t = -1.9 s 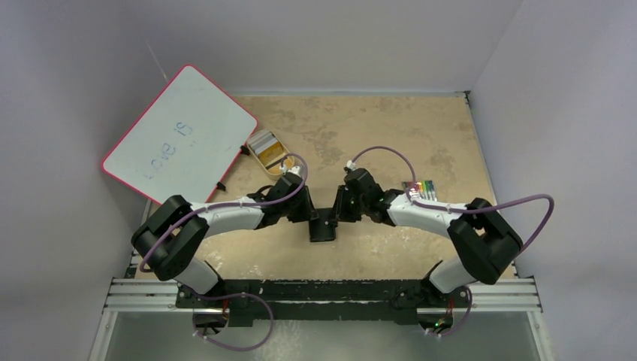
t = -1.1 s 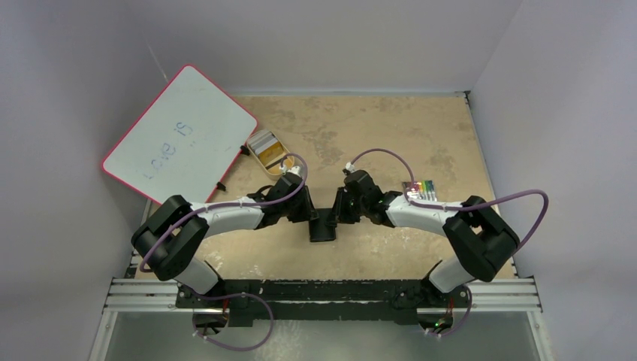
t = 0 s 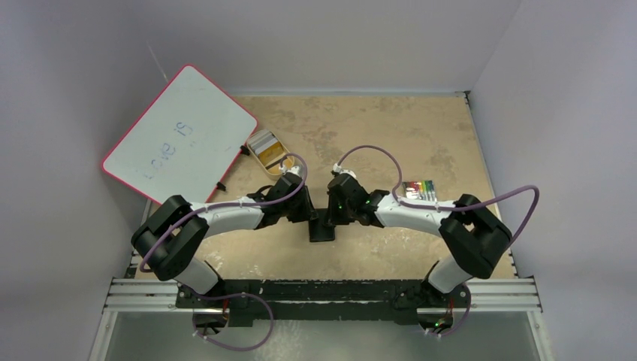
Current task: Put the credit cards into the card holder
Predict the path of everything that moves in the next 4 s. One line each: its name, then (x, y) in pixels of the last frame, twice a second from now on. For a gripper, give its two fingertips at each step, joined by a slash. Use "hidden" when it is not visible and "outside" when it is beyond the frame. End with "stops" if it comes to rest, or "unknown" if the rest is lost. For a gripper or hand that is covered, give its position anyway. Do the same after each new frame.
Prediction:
black card holder: (321, 225) (320, 226) (315, 224) (333, 214) (341, 209) stops
robot's left gripper: (314, 216)/(318, 215) (314, 216)/(317, 215) (316, 214)/(319, 214) (294, 190)/(299, 189) (276, 169)/(292, 166) (230, 148)/(250, 142) (243, 167)/(264, 160) (239, 165)/(261, 158) (231, 154)/(255, 146)
robot's right gripper: (326, 222)/(326, 222) (325, 224)/(325, 224) (313, 234)/(313, 234) (337, 214)/(339, 214) (335, 187)/(358, 188) (353, 150)/(380, 153) (347, 162)/(373, 166) (347, 162)/(372, 166) (351, 153)/(377, 155)

